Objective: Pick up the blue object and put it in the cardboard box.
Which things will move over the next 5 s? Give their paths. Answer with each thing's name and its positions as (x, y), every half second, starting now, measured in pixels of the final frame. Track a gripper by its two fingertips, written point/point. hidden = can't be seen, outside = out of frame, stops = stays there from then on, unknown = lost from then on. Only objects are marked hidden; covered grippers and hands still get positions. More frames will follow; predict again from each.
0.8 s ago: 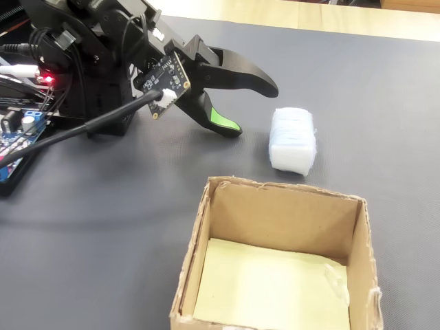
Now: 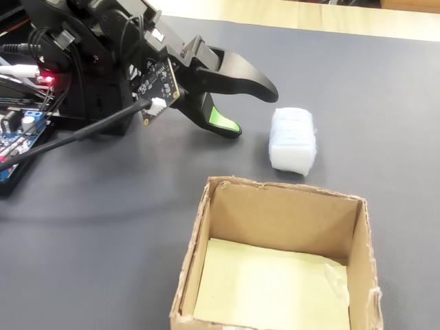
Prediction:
light blue yarn-wrapped foam block: (293, 141) (293, 141) (293, 141) (295, 141) (298, 134) (300, 118) (303, 102) (299, 186) (294, 296) (261, 297) (247, 297)
gripper: (270, 114)/(244, 131) (271, 113)/(244, 130) (279, 109)/(249, 123) (312, 119)/(277, 128) (315, 148)/(287, 151) (318, 131)/(295, 139) (330, 96)/(311, 112) (337, 136)/(324, 150) (327, 183)/(309, 198) (375, 93)/(344, 125) (342, 72)/(313, 102)

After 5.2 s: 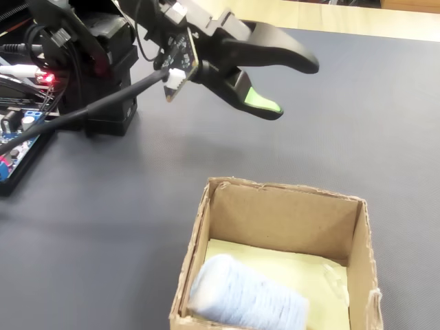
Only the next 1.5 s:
gripper: (324, 80)/(296, 107) (275, 114)/(249, 133) (270, 119)/(243, 136) (270, 119)/(243, 136)

